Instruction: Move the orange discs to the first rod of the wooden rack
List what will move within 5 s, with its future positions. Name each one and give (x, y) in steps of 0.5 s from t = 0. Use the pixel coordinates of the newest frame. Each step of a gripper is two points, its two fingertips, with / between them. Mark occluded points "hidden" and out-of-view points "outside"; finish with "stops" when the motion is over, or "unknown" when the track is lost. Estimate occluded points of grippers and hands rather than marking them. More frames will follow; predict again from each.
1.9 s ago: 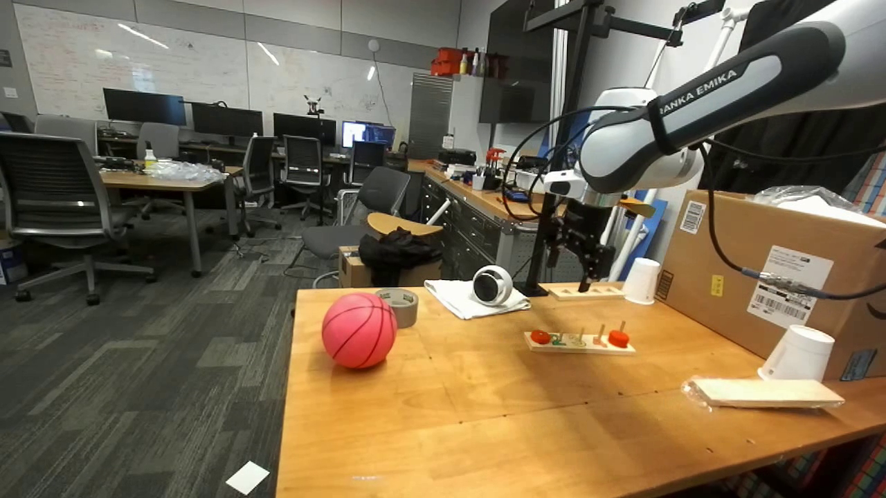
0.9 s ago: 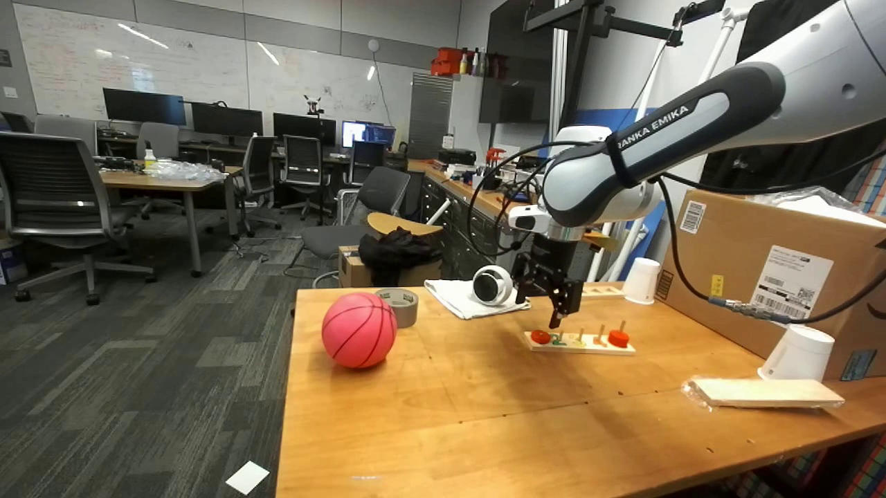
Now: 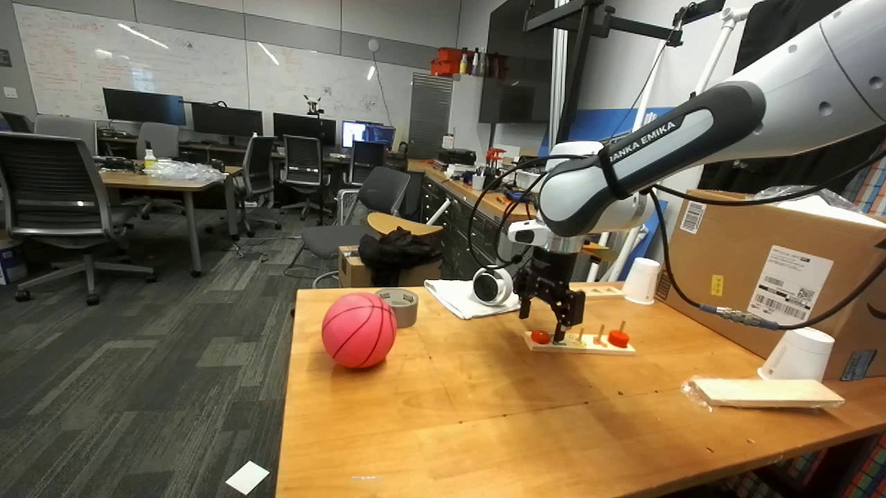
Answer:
orange disc: (540, 336) (540, 336) (540, 336) (540, 336) (539, 336) (540, 334) (545, 326) (565, 313) (584, 304) (593, 304) (605, 313)
gripper: (525, 318)/(557, 339) (528, 319)/(560, 339) (528, 321)/(560, 341) (528, 323)/(558, 342) (534, 332)/(548, 341) (534, 332)/(548, 341) (539, 322)/(552, 331) (560, 310)/(574, 318) (578, 301)/(592, 308) (588, 301)/(602, 308) (599, 310)/(614, 318)

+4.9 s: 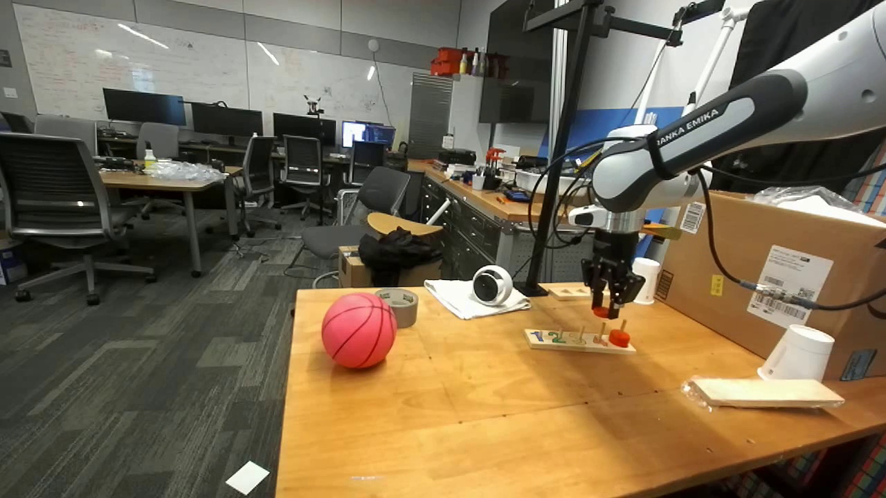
orange disc: (604, 313) (612, 317) (615, 315) (618, 316) (619, 317) (622, 318) (623, 318) (624, 318) (628, 321) (631, 322) (630, 328)
gripper: (598, 309)/(612, 317) (607, 314)/(621, 322) (610, 313)/(625, 320) (612, 313)/(626, 321) (613, 314)/(628, 322) (617, 315)/(632, 323) (619, 316)/(634, 324) (619, 316)/(634, 324) (621, 316)/(637, 324) (626, 321)/(642, 329) (610, 302)/(636, 318)

